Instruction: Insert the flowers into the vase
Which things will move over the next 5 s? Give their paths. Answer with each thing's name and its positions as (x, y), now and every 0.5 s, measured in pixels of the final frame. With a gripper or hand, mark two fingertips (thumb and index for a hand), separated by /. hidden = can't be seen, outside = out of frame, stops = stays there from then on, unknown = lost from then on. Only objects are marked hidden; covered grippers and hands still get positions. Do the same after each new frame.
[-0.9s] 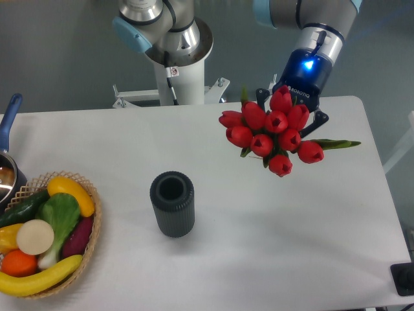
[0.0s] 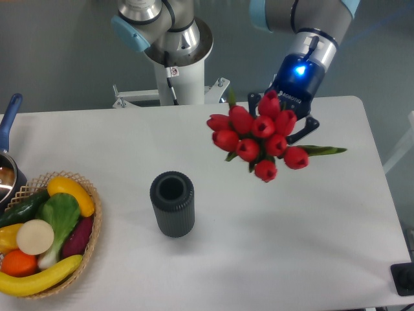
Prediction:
red tulip bouquet: (259, 137) (204, 125) (163, 113) (150, 115) (154, 129) (165, 148) (175, 161) (175, 168) (172, 174) (170, 180) (171, 180)
human hand: outside outside (180, 305)/(180, 293) (173, 306)/(173, 295) (162, 305)/(165, 297) (155, 300)/(162, 300) (151, 301)/(160, 304) outside outside outside outside
gripper: (272, 159)/(258, 153) (223, 160)/(211, 151) (173, 150)/(162, 140) (157, 152)/(147, 142) (158, 162)/(149, 152) (165, 175)/(156, 165) (177, 186)/(169, 176) (176, 189)/(168, 179) (173, 194)/(164, 184) (179, 199)/(165, 183) (189, 202)/(164, 173)

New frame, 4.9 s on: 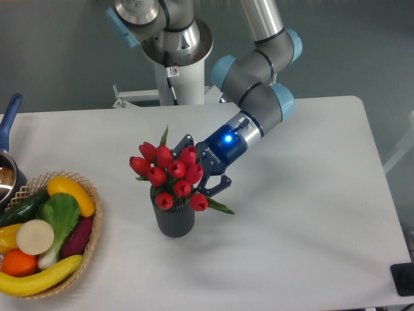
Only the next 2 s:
human hand: outside outside outside (150, 234)/(196, 220) (157, 219)/(197, 209)
gripper: (187, 201)/(164, 175) (200, 194)/(172, 166) (256, 157)/(220, 138) (334, 110)/(290, 106) (352, 85)/(313, 77)

